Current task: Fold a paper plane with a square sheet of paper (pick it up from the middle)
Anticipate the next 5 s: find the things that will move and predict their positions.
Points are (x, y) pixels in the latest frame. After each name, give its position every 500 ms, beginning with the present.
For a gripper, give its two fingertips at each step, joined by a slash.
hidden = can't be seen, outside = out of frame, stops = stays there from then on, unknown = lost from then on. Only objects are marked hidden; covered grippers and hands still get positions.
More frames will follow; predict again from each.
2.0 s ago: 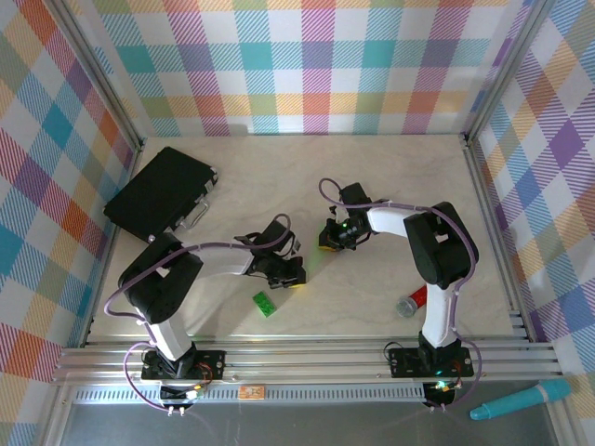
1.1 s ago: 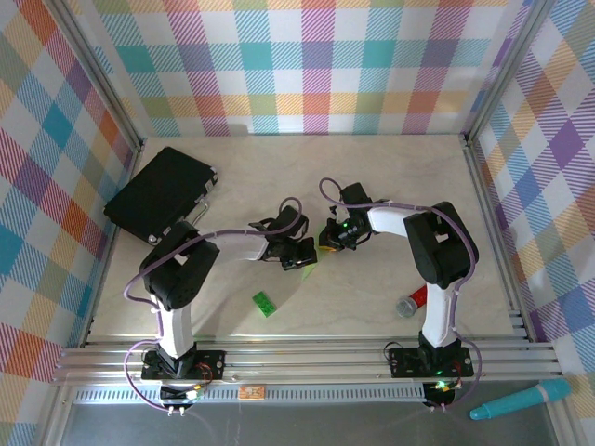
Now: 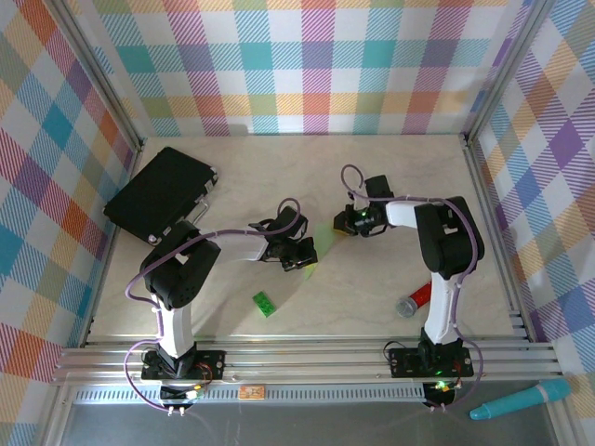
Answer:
green paper plane: (321, 246) (321, 246) (321, 246) (321, 246) (321, 247) (321, 248) (314, 245) (306, 250) (311, 249) stops
robot's left gripper: (314, 263)/(314, 263) (312, 264)/(312, 264) (291, 240)/(299, 237) (249, 257)/(274, 245) (247, 259)/(275, 246) (249, 259)/(276, 247) (244, 247)/(271, 234) (254, 246)/(278, 233) (276, 261)/(297, 249) (294, 251)/(304, 245) (298, 247)/(299, 247)
robot's right gripper: (333, 228)/(334, 228) (345, 215)/(347, 216) (341, 218)/(354, 225) (316, 247)/(336, 253) (317, 247)/(334, 251) (327, 253)/(333, 255) (316, 237)/(316, 237) (310, 245)/(310, 246) (322, 249)/(322, 249) stops

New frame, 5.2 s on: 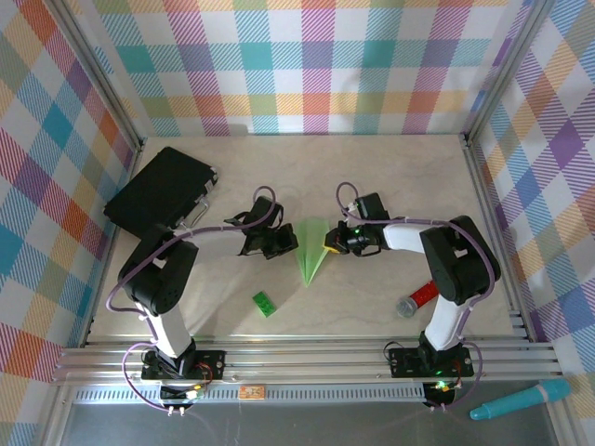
green paper plane: (311, 245) (308, 240) (308, 243) (308, 244) (308, 244) (308, 244) (307, 245) (307, 247) (310, 243) (312, 224) (314, 211)
robot's left gripper: (295, 245)/(295, 245) (288, 242)/(288, 242) (288, 246)/(288, 246) (290, 245)/(291, 244) (291, 245)/(291, 245) (291, 245)/(291, 245) (291, 245)/(291, 245) (282, 246)/(288, 243) (259, 248)/(271, 240) (227, 249)/(251, 235) (211, 251)/(241, 237)
robot's right gripper: (323, 245)/(324, 245) (324, 239)/(325, 239) (323, 242)/(328, 245) (317, 244)/(330, 248) (298, 261)/(315, 262) (296, 260)/(311, 260) (303, 261)/(315, 262) (301, 262)/(312, 262) (305, 263)/(314, 263) (312, 253)/(314, 253) (315, 220)/(317, 220)

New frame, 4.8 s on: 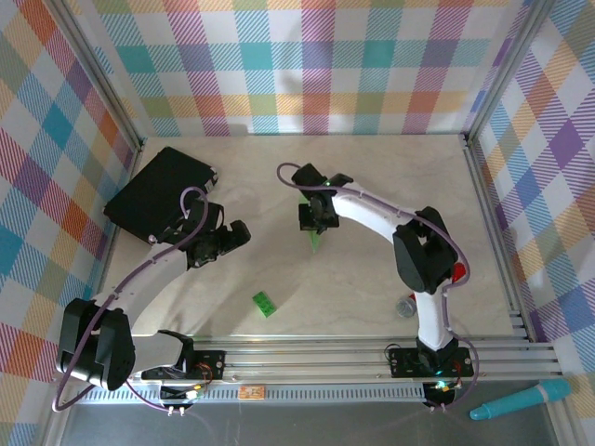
robot's left gripper: (213, 249)/(242, 235) (214, 253)/(243, 239) (216, 255)/(245, 241) (217, 255)/(246, 241) (217, 255)/(246, 241) (198, 225)/(227, 208) (173, 228)/(205, 215) (170, 236)/(203, 228) (182, 224)/(213, 220) (190, 220)/(220, 218) (191, 219)/(221, 218)
robot's right gripper: (312, 226)/(314, 226) (314, 225)/(318, 225) (315, 229)/(322, 229) (315, 229)/(325, 229) (314, 227)/(325, 228) (325, 187)/(345, 190) (397, 202)/(431, 211) (409, 224)/(442, 231) (397, 213)/(428, 215) stops

